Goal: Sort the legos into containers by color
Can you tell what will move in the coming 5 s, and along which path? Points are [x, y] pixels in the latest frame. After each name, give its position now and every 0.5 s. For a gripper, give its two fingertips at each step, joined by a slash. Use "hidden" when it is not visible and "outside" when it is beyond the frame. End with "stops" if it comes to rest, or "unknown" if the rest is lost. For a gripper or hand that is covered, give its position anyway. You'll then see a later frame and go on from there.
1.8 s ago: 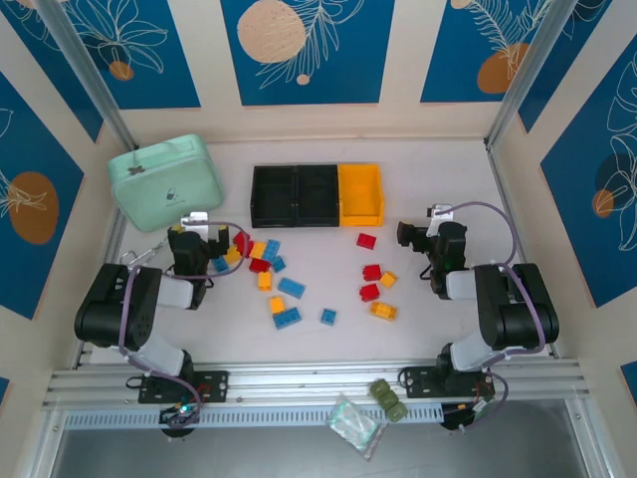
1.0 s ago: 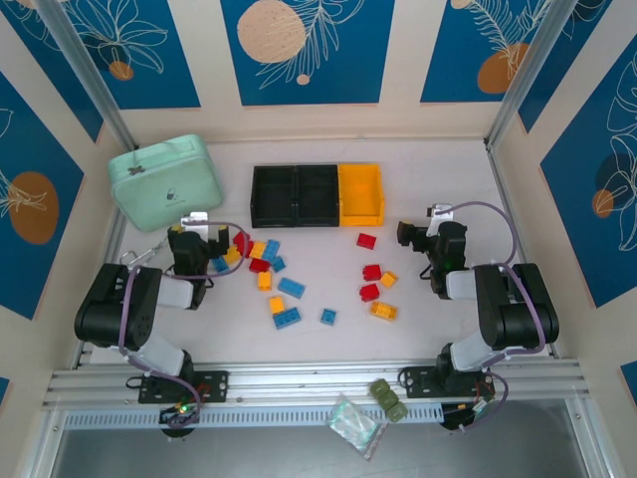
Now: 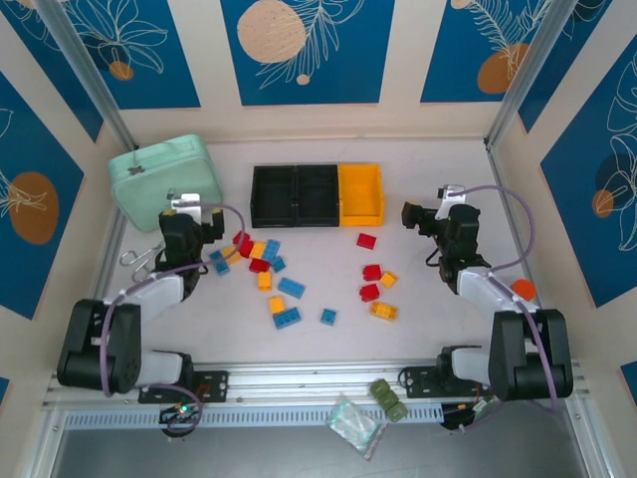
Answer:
red square lego brick: [371, 272] [371, 272] [371, 272] [371, 272] [370, 272] [368, 264] [360, 219] [358, 202] stops
robot's left gripper: [175, 212]/[212, 211] [195, 217]/[221, 205] [245, 265]/[263, 259] [259, 278]/[278, 273] [259, 278]/[278, 273] [259, 281]/[279, 276] [262, 281]/[281, 275] [265, 281]/[284, 276] [266, 281]/[285, 276] [264, 280]/[284, 275] [279, 283]/[299, 281]
robot's right gripper: [413, 204]/[447, 207] [426, 211]/[444, 229] [385, 249]/[404, 257] [366, 265]/[387, 267] [362, 269]/[380, 269] [363, 270]/[376, 269] [354, 225]/[366, 225] [356, 191]/[367, 193] [353, 193]/[369, 196] [354, 194]/[373, 197] [367, 246]/[390, 248]

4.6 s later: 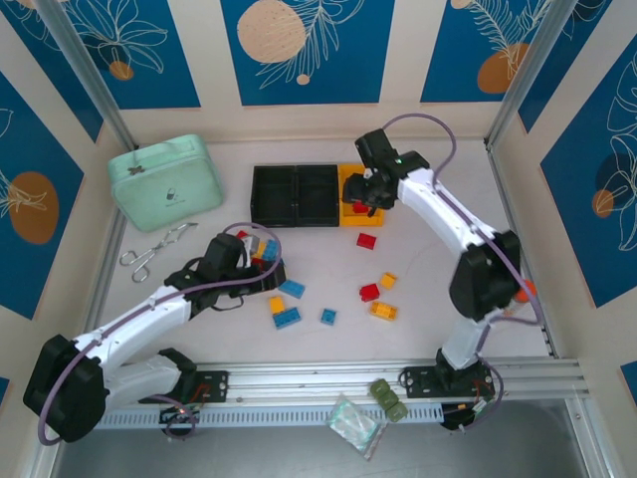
red square lego brick: [369, 292] [369, 292] [368, 293] [366, 277] [359, 236] [355, 202] [357, 191] [356, 190] hidden [356, 188] [356, 188]
robot's left gripper: [264, 280]/[284, 275] [283, 285]/[303, 284] [289, 289]/[309, 290] [287, 292]/[307, 293] [285, 287]/[305, 288] [279, 285]/[301, 285] [278, 285]/[300, 285] [278, 285]/[300, 285] [257, 286]/[281, 285] [242, 286]/[265, 284] [248, 283]/[270, 285]
robot's right gripper: [353, 198]/[375, 201] [368, 254]/[391, 257] [362, 283]/[384, 284] [361, 294]/[377, 294] [352, 266]/[365, 265] [350, 197]/[363, 199] [354, 185]/[366, 187] [352, 187]/[369, 190] [353, 192]/[372, 195] [349, 262]/[366, 263] [344, 278]/[360, 279]

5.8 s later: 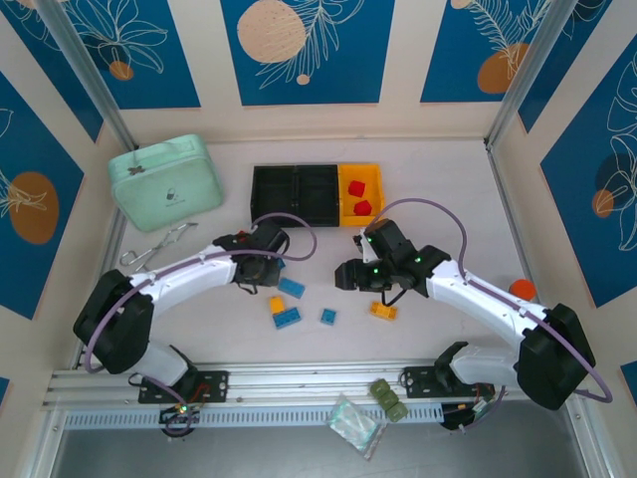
red square lego brick: [362, 208] [362, 208] [362, 208] [362, 208] [362, 213] [361, 221] [361, 226] [363, 226] [366, 225] [371, 223] [376, 222]
red square lego brick: [356, 188] [356, 188] [356, 188] [356, 188] [358, 193] [360, 200] [360, 202] [361, 202] [364, 201] [366, 200] [369, 198]
yellow square lego brick: hidden hidden [316, 190] [317, 193] [320, 203] [322, 212] [322, 213] [324, 213] [327, 214] [331, 215] [336, 216]
black and yellow three-bin container: [317, 195] [317, 195] [317, 195] [317, 195] [317, 197] [317, 199] [317, 200] [318, 200] [321, 201] [324, 202] [329, 204]
robot's left gripper: [259, 274]/[268, 275] [295, 231]/[303, 232] [316, 200]/[324, 201] [313, 197]/[323, 199] [309, 201]/[326, 203] [309, 193]/[327, 195] [282, 209]/[304, 211] [239, 196]/[265, 194] [249, 195]/[270, 193] [256, 210]/[275, 207] [264, 217]/[282, 213]
robot's right gripper: [339, 281]/[355, 281] [344, 273]/[361, 274] [352, 274]/[368, 275] [356, 272]/[373, 274] [356, 272]/[373, 274] [362, 273]/[379, 276] [368, 274]/[385, 278] [368, 275]/[386, 279] [369, 277]/[386, 281] [369, 275]/[386, 279] [378, 278]/[395, 284]

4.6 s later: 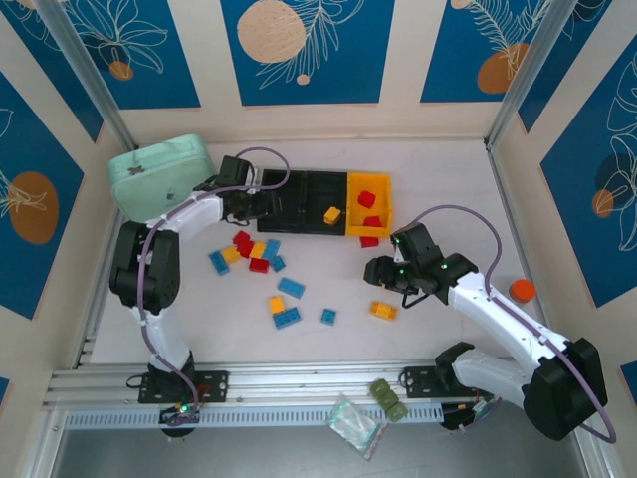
yellow square lego brick: [388, 281] [388, 281] [388, 281] [386, 278] [356, 228] [334, 212] [321, 213] stops
robot's left gripper: [258, 211]/[276, 208] [263, 221]/[281, 217] [262, 228]/[282, 225] [263, 254]/[284, 251] [258, 272]/[279, 268] [251, 279]/[272, 275] [249, 284]/[271, 279] [248, 285]/[269, 281] [241, 297]/[263, 291] [228, 309]/[251, 300] [228, 313]/[250, 304]
robot's right gripper: [370, 275]/[388, 279] [381, 280]/[399, 286] [383, 278]/[403, 286] [384, 274]/[393, 278] [354, 222]/[363, 224] [325, 204]/[334, 205] [321, 205]/[334, 207] [323, 208]/[338, 210] [324, 242]/[344, 241] [294, 275]/[313, 269] [288, 292]/[306, 283]

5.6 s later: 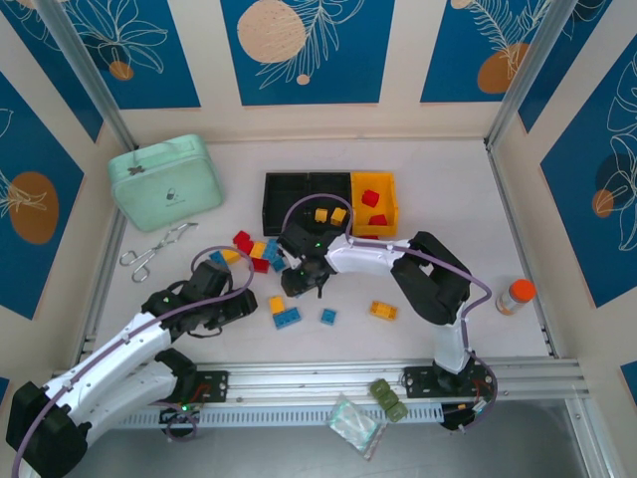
long blue lego brick: [292, 288] [290, 258] [289, 227] [286, 212] [285, 216] [285, 216] [285, 216] [285, 216] [285, 216] hidden [285, 216]
yellow square lego brick: [277, 305] [277, 305] [277, 305] [277, 305] [277, 305] [277, 305] [277, 305] [277, 305] [292, 276] [319, 240] [329, 212]
robot's left gripper: [229, 313]/[251, 304] [232, 310]/[254, 300] [235, 308]/[256, 298] [235, 307]/[257, 298] [235, 306]/[257, 298] [247, 303]/[269, 297] [260, 305]/[285, 301] [271, 300]/[282, 299] [285, 272]/[294, 272] [313, 234]/[322, 235] [325, 205]/[333, 206]
robot's right gripper: [293, 289]/[303, 284] [291, 270]/[300, 266] [280, 212]/[289, 210] [281, 205]/[294, 204] [285, 210]/[301, 208] [318, 236]/[336, 233] [350, 277]/[369, 277] [350, 282]/[368, 283] [347, 285]/[364, 285] [362, 283]/[379, 285] [366, 285]/[382, 288]

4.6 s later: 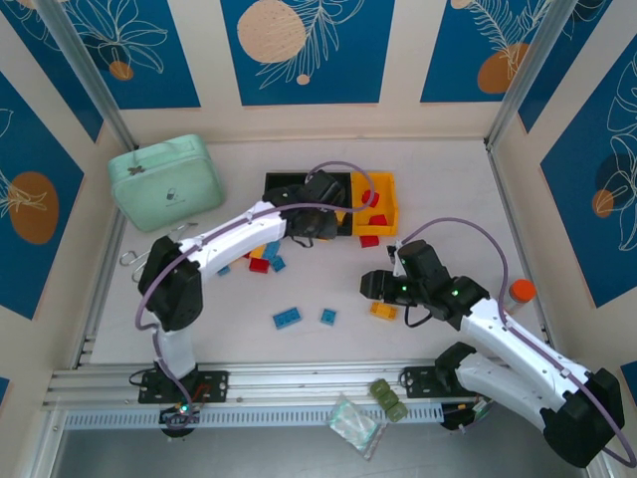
yellow square lego brick: [325, 232] [329, 207] [328, 201] hidden [326, 199] [326, 199] [326, 199] [326, 199] hidden hidden hidden
long yellow lego brick: [383, 311] [383, 311] [383, 311] [383, 311] [383, 311] [383, 311] [378, 309] [363, 282] [337, 226] [332, 207] [333, 199]
robot's left gripper: [318, 227]/[327, 228] [324, 200]/[333, 201] [325, 192]/[339, 194] [318, 198]/[337, 202] [298, 245]/[318, 248] [286, 272]/[306, 273] [284, 278]/[304, 278] [280, 280]/[300, 279] [267, 286]/[287, 284] [261, 290]/[282, 287] [261, 290]/[281, 288]
robot's right gripper: [364, 284]/[380, 287] [366, 285]/[382, 288] [367, 284]/[384, 288] [372, 290]/[393, 295] [381, 304]/[410, 314] [370, 306]/[397, 313] [367, 304]/[392, 310] [357, 288]/[378, 291] [329, 223]/[349, 225] [323, 203]/[342, 206] [319, 202]/[343, 205]

